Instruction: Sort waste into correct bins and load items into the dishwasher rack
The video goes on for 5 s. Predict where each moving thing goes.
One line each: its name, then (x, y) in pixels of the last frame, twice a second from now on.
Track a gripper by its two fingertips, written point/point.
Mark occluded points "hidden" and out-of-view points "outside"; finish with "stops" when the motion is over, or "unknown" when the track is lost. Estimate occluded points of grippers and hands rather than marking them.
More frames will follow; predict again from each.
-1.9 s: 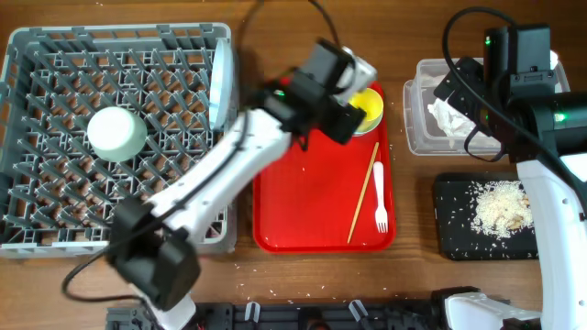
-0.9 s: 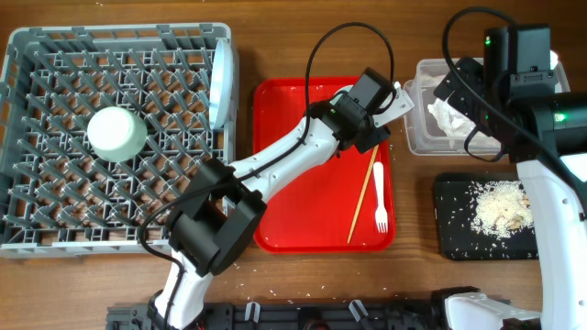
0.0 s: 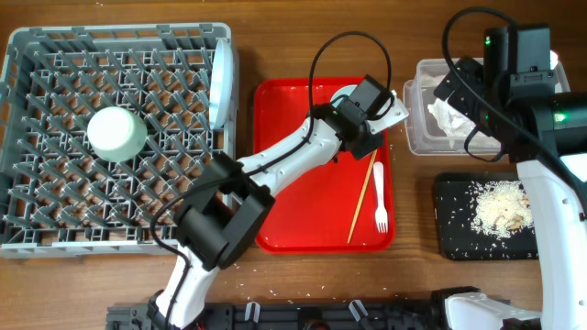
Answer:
yellow cup: hidden hidden hidden (314, 72) (156, 43) (152, 49) (144, 59) (136, 69) (135, 71) hidden (132, 79)
robot's left gripper: (368, 126)/(374, 137) (369, 127)/(374, 134) (371, 127)/(371, 127) (335, 67)/(335, 67) (151, 38)/(151, 38) (153, 39)/(153, 37) (140, 50)/(142, 47) (108, 69)/(109, 68) (164, 36)/(164, 36) (148, 39)/(148, 39) (138, 52)/(138, 52)

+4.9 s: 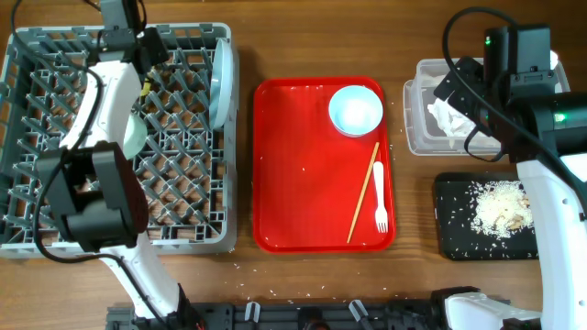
light blue bowl: (355, 110) (355, 110) (355, 110) (355, 110) (355, 110) hidden hidden (309, 77) (238, 114) (149, 161) (107, 188)
robot's left gripper: (143, 48)/(143, 48) (135, 56)/(135, 56) (109, 56)/(109, 56) (262, 42)/(284, 42) (371, 103)/(388, 120) (368, 123)/(379, 138) (367, 137)/(368, 138) (367, 102)/(367, 102) (124, 118)/(124, 118) (109, 148)/(109, 148) (85, 186)/(77, 172)

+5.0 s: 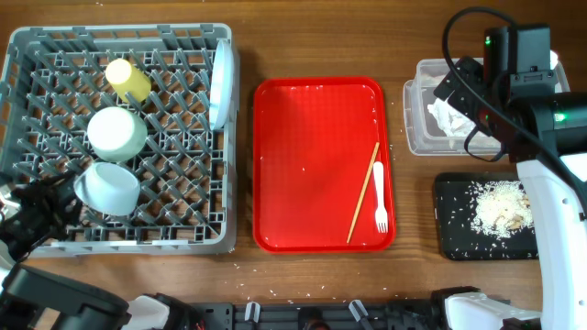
light blue bowl: (107, 188) (110, 193) (109, 202) (107, 206) (107, 206) (107, 206) (107, 206) (107, 206) (107, 206) hidden (107, 206)
wooden chopstick: (363, 192) (363, 192) (363, 192) (363, 192) (363, 192) (358, 181) (344, 154) (218, 108) (187, 123) (187, 134) (187, 134)
robot's left gripper: (85, 186)/(77, 172) (55, 177)/(55, 177) (102, 191)/(102, 191) (137, 127)/(155, 111) (339, 173)/(366, 179) (353, 186)/(370, 193) (356, 175)/(356, 175) (186, 99)/(187, 99) (159, 112)/(192, 109) (303, 140)/(326, 138) (374, 169)/(392, 174)

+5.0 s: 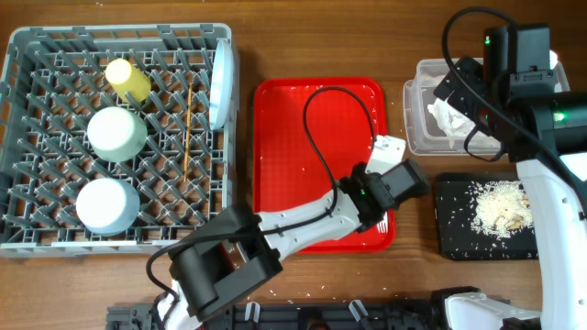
white plastic fork: (380, 197) hidden (357, 193) (341, 206) (309, 231) (300, 237) (298, 232) (296, 225) (292, 221) stops
robot's left gripper: (373, 168)/(392, 174) (368, 181)/(387, 182) (344, 172)/(358, 174) (358, 177)/(363, 178) (363, 162)/(366, 163) (282, 185)/(318, 203) (290, 210)/(318, 243) (294, 206)/(310, 229) (300, 182)/(321, 197) (273, 225)/(295, 238) (285, 216)/(301, 229)

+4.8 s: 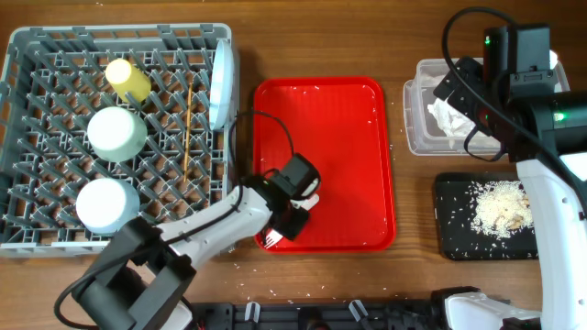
white plastic fork: (290, 221) (293, 224) (267, 198) (233, 164) (200, 131) stops
robot's left gripper: (281, 215)/(298, 227) (291, 220)/(300, 227) (295, 223)/(295, 223) (210, 92)/(211, 92) (164, 108)/(181, 106) (158, 191)/(204, 184) (172, 200)/(216, 199) (169, 173)/(215, 179) (159, 173)/(207, 176) stops
robot's right gripper: (454, 80)/(502, 114) (454, 80)/(502, 114) (454, 80)/(502, 114) (455, 80)/(502, 114) (454, 80)/(502, 114) (455, 80)/(502, 114) (454, 80)/(502, 113) (454, 81)/(502, 114) (454, 80)/(502, 114) (455, 52)/(506, 80) (424, 145)/(468, 144)

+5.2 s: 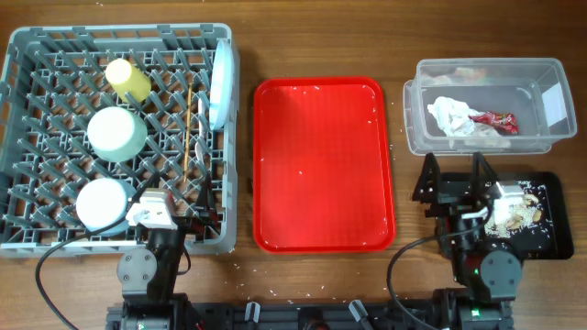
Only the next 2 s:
robot's right gripper: (430, 154)/(474, 153) (419, 168)/(468, 166) stops

